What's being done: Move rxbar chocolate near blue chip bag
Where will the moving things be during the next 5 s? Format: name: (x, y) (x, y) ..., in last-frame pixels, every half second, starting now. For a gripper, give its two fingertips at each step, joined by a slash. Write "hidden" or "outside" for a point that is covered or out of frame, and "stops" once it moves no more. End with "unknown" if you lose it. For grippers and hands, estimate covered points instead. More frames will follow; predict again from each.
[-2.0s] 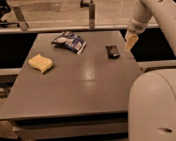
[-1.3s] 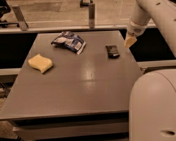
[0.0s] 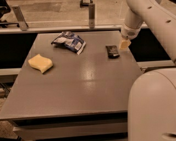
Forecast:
black rxbar chocolate bar: (113, 51) (112, 51) (108, 51) (105, 51) stops
robot gripper with yellow fingers: (121, 50)/(121, 48) (118, 51)/(117, 50) (113, 51)/(113, 50) (110, 51)/(110, 50) (115, 48)/(114, 47) (122, 46)/(122, 45) (124, 49)/(123, 43) (122, 55)/(122, 42) (119, 55)/(119, 45) (116, 52)/(116, 49) (114, 51)/(114, 50)

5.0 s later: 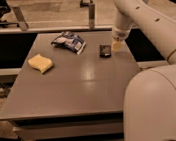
black rxbar chocolate bar: (105, 51) (105, 51) (103, 50) (101, 50) (98, 50) (97, 49) (93, 48) (90, 48) stops
blue chip bag: (70, 42) (70, 42) (70, 42) (70, 42) (70, 42) (70, 42) (70, 42) (67, 41) stops
robot gripper with yellow fingers: (114, 51)/(114, 50) (112, 52)/(112, 51) (110, 53)/(110, 52) (108, 53)/(107, 52) (105, 53)/(105, 51) (104, 53)/(103, 51) (99, 52)/(99, 51) (93, 49)/(93, 48) (93, 44)/(93, 43) (97, 38)/(97, 36) (103, 35)/(102, 34)

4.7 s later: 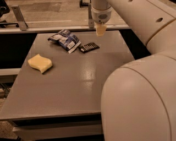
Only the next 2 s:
robot gripper with yellow fingers: (100, 36)/(99, 35) (104, 35)/(104, 34) (106, 36)/(106, 34) (108, 43)/(105, 30) (109, 49)/(107, 28)

